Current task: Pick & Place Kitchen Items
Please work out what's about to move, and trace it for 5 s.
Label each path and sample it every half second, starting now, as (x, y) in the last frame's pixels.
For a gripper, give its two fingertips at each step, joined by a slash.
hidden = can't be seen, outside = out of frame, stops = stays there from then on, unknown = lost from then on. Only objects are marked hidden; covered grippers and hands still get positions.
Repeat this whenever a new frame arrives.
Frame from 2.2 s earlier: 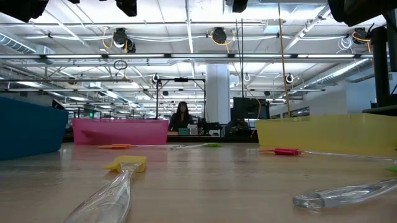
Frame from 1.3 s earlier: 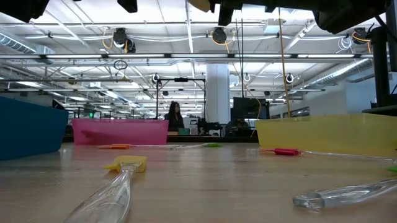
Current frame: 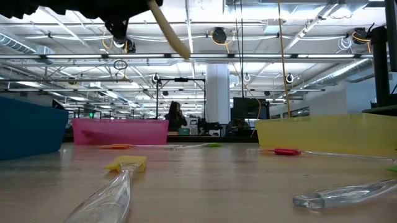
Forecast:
wooden utensil: (164, 27) (159, 28) (162, 32) (158, 34) (145, 32) (95, 19) (34, 9) hidden hidden hidden hidden
robot's left gripper: outside outside (160, 8)/(160, 4) (155, 2)/outside (143, 1)/outside outside (20, 8)/(17, 2) outside outside outside outside

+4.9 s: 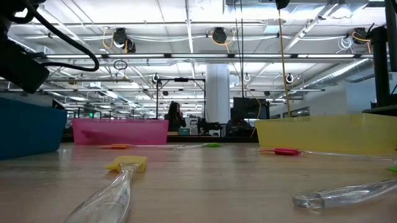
red spatula with clear handle: (319, 154) (319, 154) (319, 154) (319, 154) (319, 154) (319, 154) (321, 154) (319, 151) (313, 125) (309, 99) (314, 111)
robot's left gripper: outside outside (78, 1)/outside (94, 24)/(92, 14) (92, 53)/(88, 48) (108, 59)/(107, 55) stops
robot's right gripper: outside outside outside outside (226, 66)/(233, 72) (282, 123)/(288, 121) (274, 145)/(281, 142) (283, 158)/(288, 156) (279, 148)/(280, 148) (273, 78)/(274, 78) (286, 107)/(288, 107)

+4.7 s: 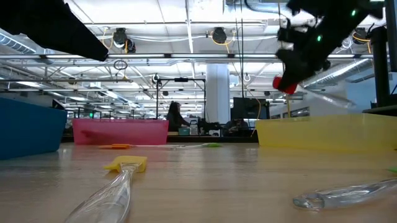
red spatula with clear handle: (310, 93) (316, 123) (320, 134) (322, 140) (320, 141) (320, 141) (319, 141) (319, 141) (317, 144) (315, 147) (315, 147)
robot's left gripper: (109, 58)/(108, 54) (112, 59)/(112, 56) (113, 60)/(113, 57) (113, 60)/(113, 56) (113, 60)/(113, 56) (118, 62)/(119, 59) stops
robot's right gripper: (278, 82)/(279, 81) (292, 117)/(293, 117) (294, 125)/(296, 124) (297, 127)/(299, 127) (291, 122)/(292, 122) (290, 121)/(292, 122) (290, 121)/(292, 122) (290, 121)/(292, 122) (290, 120)/(292, 121) (265, 78)/(266, 80) (243, 17)/(242, 21)

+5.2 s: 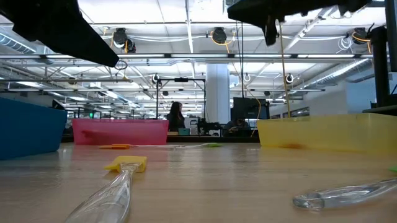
green spatula with clear handle: (354, 193) (354, 193) (354, 193) (354, 193) (354, 193) (354, 193) (355, 191) (347, 191) (354, 191) (351, 185) (341, 174)
robot's left gripper: (118, 65)/(119, 62) (119, 64)/(120, 61) (120, 62)/(121, 59) (120, 62)/(121, 59) (122, 62)/(123, 59) (142, 75)/(146, 71) (147, 77)/(152, 73) stops
robot's right gripper: (228, 10)/(229, 13) (209, 1)/(210, 6) (208, 4)/(208, 9) outside (281, 13)/(271, 22) outside/(351, 89) outside/(384, 177) outside outside/(387, 169) outside outside

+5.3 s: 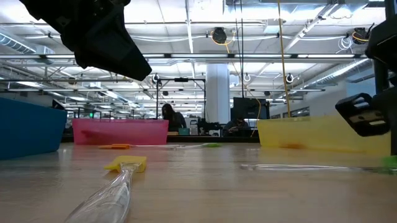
red spatula with clear handle: (315, 147) (315, 147) (315, 147) (315, 147) (309, 147) (305, 147) stops
green spatula with clear handle: (335, 168) (307, 115) (292, 83) (320, 123) (325, 139) (322, 143) (321, 145) stops
yellow plastic bin: (332, 134) (332, 134) (332, 134) (332, 134) (323, 133) (316, 133) stops
robot's left gripper: (147, 78)/(151, 72) (147, 77)/(151, 72) (147, 77)/(151, 72) (148, 77)/(151, 73) (148, 77)/(151, 73) (148, 77)/(151, 74) (148, 77)/(151, 74) (142, 85)/(134, 82) (186, 27)/(177, 10) (201, 63)/(191, 58) (157, 128)/(131, 135)
robot's right gripper: outside (325, 88)/(325, 88) (299, 64)/(299, 64) (330, 107)/(330, 107) (335, 128)/(336, 128) (315, 113)/(317, 114) (287, 61)/(288, 66) (313, 36)/(300, 46) (329, 47)/(309, 58) (326, 63)/(307, 71) (328, 72)/(309, 80)

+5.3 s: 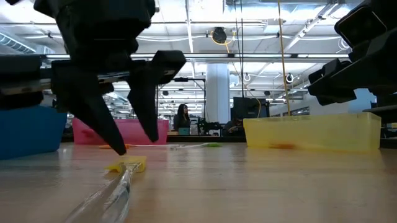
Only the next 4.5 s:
yellow spatula with clear handle: (114, 193) (149, 170) (184, 148) (216, 145) (244, 157) (256, 161) (260, 162) (260, 159) (262, 156) (269, 157)
robot's left gripper: (156, 141)/(126, 153) (138, 172)/(104, 182) (133, 184)/(116, 187) (140, 181)/(139, 181) (200, 151)/(200, 151) (213, 132)/(210, 133) (195, 148)/(181, 159) (193, 175)/(182, 186) (193, 178)/(192, 179) (211, 155)/(211, 156)
robot's right gripper: (330, 78)/(311, 87) (331, 81)/(312, 89) (331, 82)/(312, 90) (331, 82)/(312, 90) (309, 83)/(298, 90) (310, 84)/(299, 92) stops

